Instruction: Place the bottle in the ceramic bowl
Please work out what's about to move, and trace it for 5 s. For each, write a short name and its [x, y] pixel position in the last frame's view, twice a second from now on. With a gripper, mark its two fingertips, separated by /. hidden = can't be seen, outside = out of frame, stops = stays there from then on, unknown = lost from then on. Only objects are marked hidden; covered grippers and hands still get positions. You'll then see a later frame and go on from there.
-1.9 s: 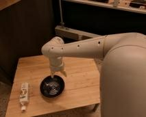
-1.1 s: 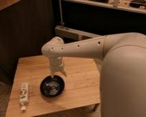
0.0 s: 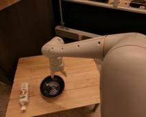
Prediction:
robot's right gripper: [52, 76]/[66, 75] [52, 76]/[66, 75] [50, 69]/[64, 68] [49, 62]/[62, 63] [45, 64]/[55, 65] [40, 67]/[50, 69] [32, 71]/[43, 72] [31, 72]/[43, 73] [31, 68]/[42, 70] [30, 65]/[40, 68] [30, 72]/[37, 75]

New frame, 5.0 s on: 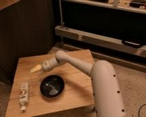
robot's right gripper: [30, 72]/[37, 75] [25, 74]/[32, 78] [17, 80]/[26, 82] [14, 83]/[26, 82] [18, 83]/[30, 82] [18, 88]/[31, 86] [20, 91]/[33, 88] [19, 92]/[32, 89] [17, 95]/[30, 92] [19, 95]/[28, 93] [24, 95]/[25, 95]

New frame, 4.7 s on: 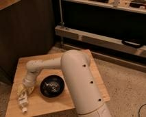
clear plastic bottle with white cap: [23, 98] [21, 94] [19, 90] [23, 85] [29, 80] [36, 75] [44, 74] [50, 75] [54, 78] [56, 81] [57, 82]
robot's right gripper: [21, 95]/[26, 94] [24, 94]/[25, 94] [22, 87]/[23, 87] [28, 80]/[29, 80] [33, 74]/[34, 74] [40, 72]/[41, 72] [49, 71]/[50, 71] [54, 72]/[55, 72] [52, 75]/[63, 75] [51, 76]/[66, 76] [49, 77]/[65, 77]

